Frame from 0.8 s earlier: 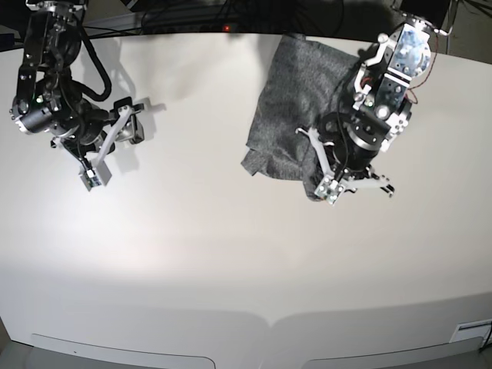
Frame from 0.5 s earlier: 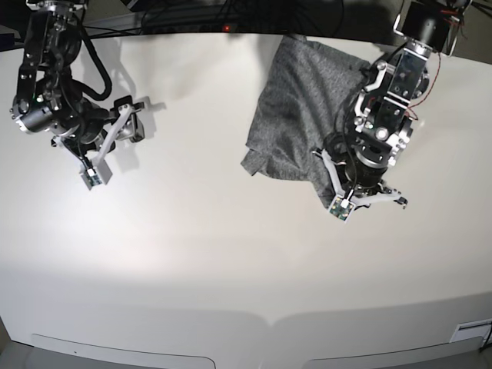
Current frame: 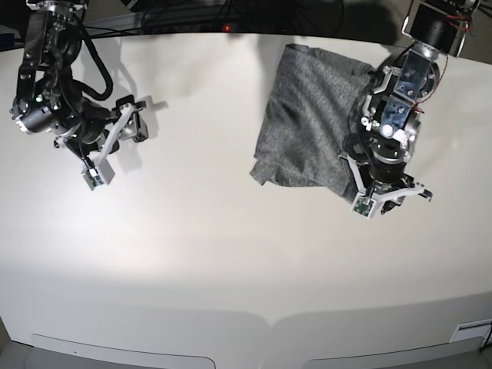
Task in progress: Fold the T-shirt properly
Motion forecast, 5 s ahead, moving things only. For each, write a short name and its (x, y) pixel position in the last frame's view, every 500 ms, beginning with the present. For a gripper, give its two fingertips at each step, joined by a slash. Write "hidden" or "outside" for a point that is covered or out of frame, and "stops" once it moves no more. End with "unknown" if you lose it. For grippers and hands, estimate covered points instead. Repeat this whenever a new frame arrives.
grey T-shirt: (327, 122) (327, 122) (327, 122) (327, 122) (328, 124) (329, 126) (330, 128) (329, 136) (318, 155) (301, 166) (301, 166)
robot's left gripper: (375, 210)/(366, 205) (379, 223)/(369, 220) (384, 149)/(384, 149) (384, 96)/(384, 96) (379, 115)/(379, 115) (378, 161)/(378, 161) (407, 112)/(407, 112) (358, 87)/(357, 87) (355, 153)/(355, 153) (359, 179)/(358, 179) (392, 123)/(392, 123)
robot's right gripper: (145, 147)/(121, 160) (145, 161)/(126, 172) (176, 194)/(175, 194) (238, 210)/(238, 210) (270, 181)/(270, 181) (266, 140)/(266, 141) (258, 183)/(257, 184) (290, 187)/(289, 187) (278, 164)/(277, 164) (255, 162)/(255, 163) (168, 162)/(168, 162)

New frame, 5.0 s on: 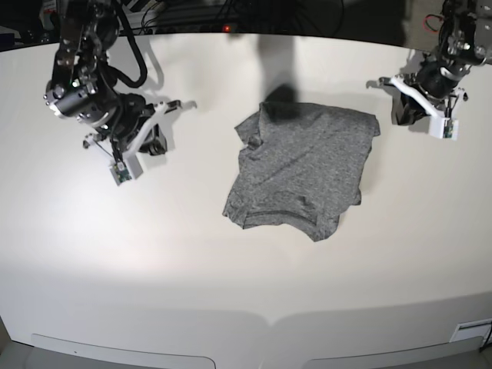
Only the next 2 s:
robot's left gripper: (392, 123)/(392, 123) (430, 39)/(430, 39) outside outside (355, 10)/(355, 10)
robot's right gripper: (168, 162)/(168, 162) (119, 51)/(119, 51) outside outside (162, 7)/(161, 7)

